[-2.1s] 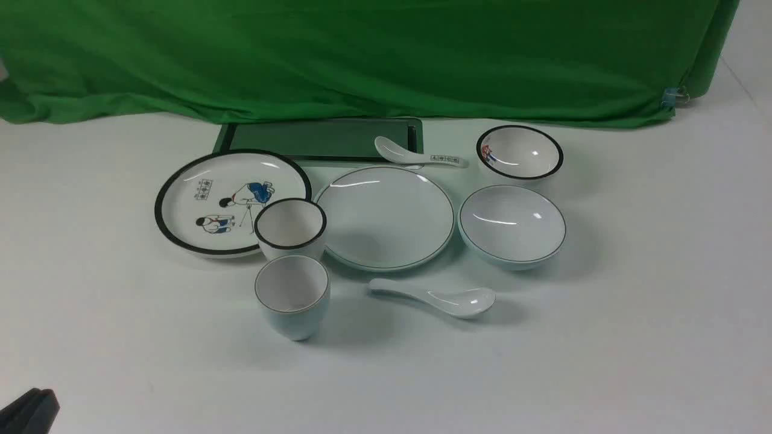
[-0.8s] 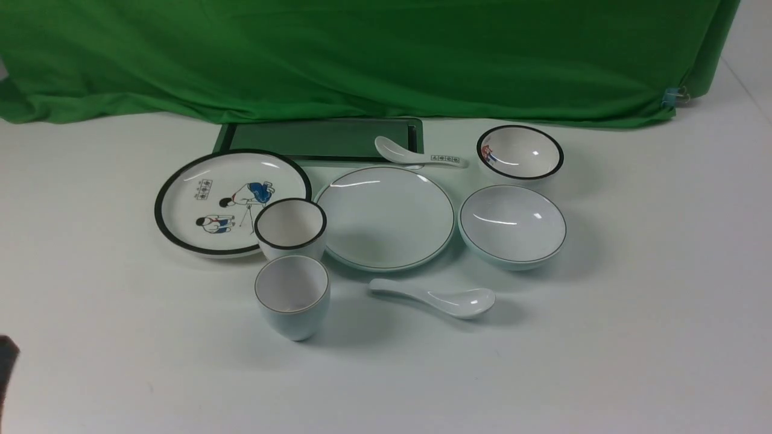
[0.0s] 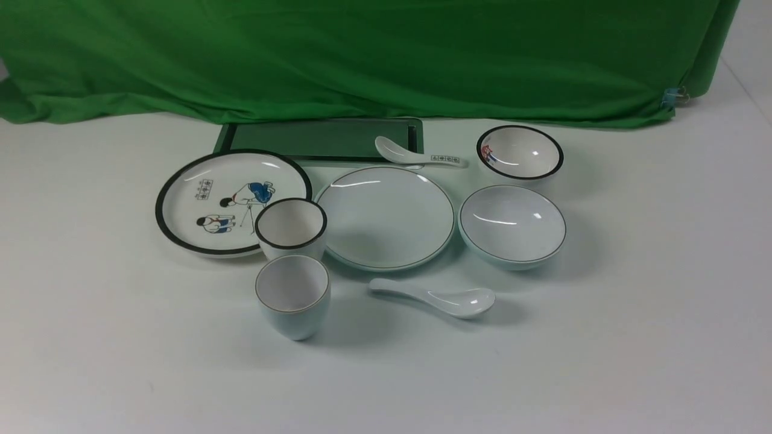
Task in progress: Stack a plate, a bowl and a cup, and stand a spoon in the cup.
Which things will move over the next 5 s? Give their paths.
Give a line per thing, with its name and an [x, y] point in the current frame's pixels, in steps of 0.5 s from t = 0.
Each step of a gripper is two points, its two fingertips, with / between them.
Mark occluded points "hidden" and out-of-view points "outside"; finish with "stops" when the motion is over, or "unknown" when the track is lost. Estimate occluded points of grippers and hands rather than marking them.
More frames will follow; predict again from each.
pale blue bowl: [511, 227] [511, 227] [511, 227] [464, 208] [416, 188] [385, 194] [385, 208] stops
pale blue cup: [292, 297] [292, 297] [292, 297] [294, 297] [296, 298] [298, 294] [324, 231] [366, 156] [377, 173] [387, 191] [390, 194]
robot's left gripper: outside [171, 235]/[171, 235] [244, 307]/[253, 308] [231, 279]/[277, 288] [256, 269]/[285, 273] [271, 283]/[276, 284] [288, 222]/[291, 223] [353, 160]/[355, 160] [368, 170]/[384, 174] [279, 88]/[299, 96] [159, 219]/[159, 219]
robot's right gripper: outside [718, 287]/[719, 287] [552, 199]/[580, 191] [547, 211]/[553, 209] [485, 164]/[490, 162] [419, 179]/[424, 177] [411, 175]/[435, 162] [504, 117]/[530, 101] [500, 162]/[525, 145] [436, 268]/[456, 237] [406, 308]/[421, 275]

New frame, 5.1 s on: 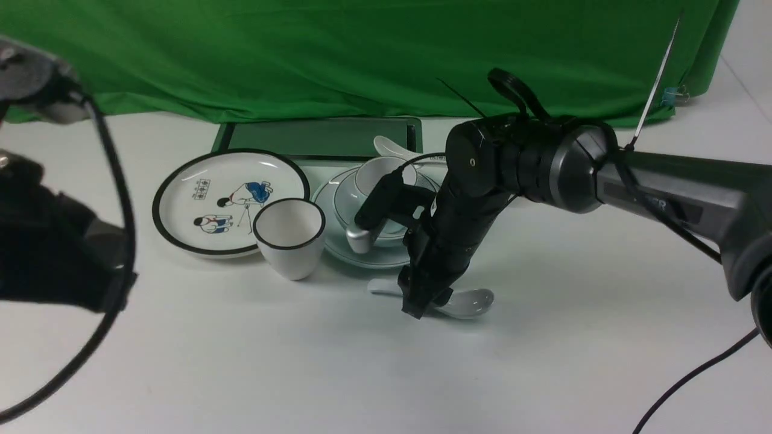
plain pale ceramic spoon: [435, 298] [450, 282] [370, 100] [370, 153] [370, 160] stops
robot's left gripper: [120, 241]/[120, 241] [49, 237]/[49, 237] [93, 235]/[93, 235] [55, 217]/[55, 217] outside [32, 323]/[32, 323] [34, 325]/[34, 325] [34, 325]/[34, 325] [34, 325]/[34, 325] [34, 325]/[34, 325] [21, 351]/[21, 351]
robot's right gripper: [408, 308]/[419, 283] [422, 285]/[428, 272] [346, 79]/[361, 71] [342, 144]/[364, 129] [529, 59]/[531, 58] [753, 255]/[755, 253] [691, 369]/[692, 367] [731, 390]/[733, 389] outside stops

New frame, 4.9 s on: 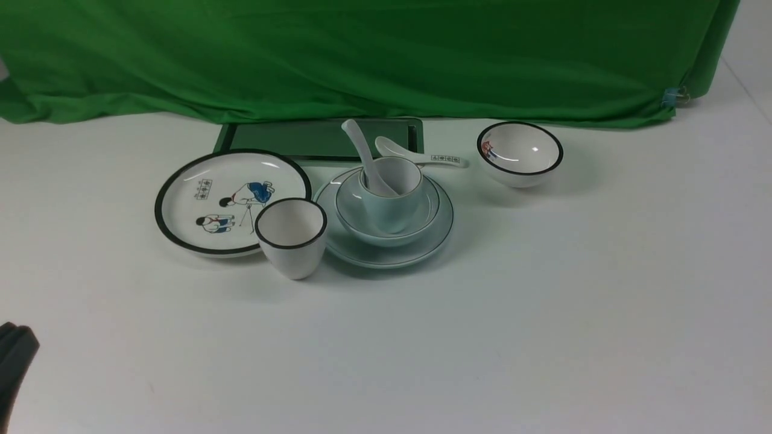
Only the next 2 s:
robot's left gripper: [18, 334]/[18, 334] [38, 400]/[38, 400] stops

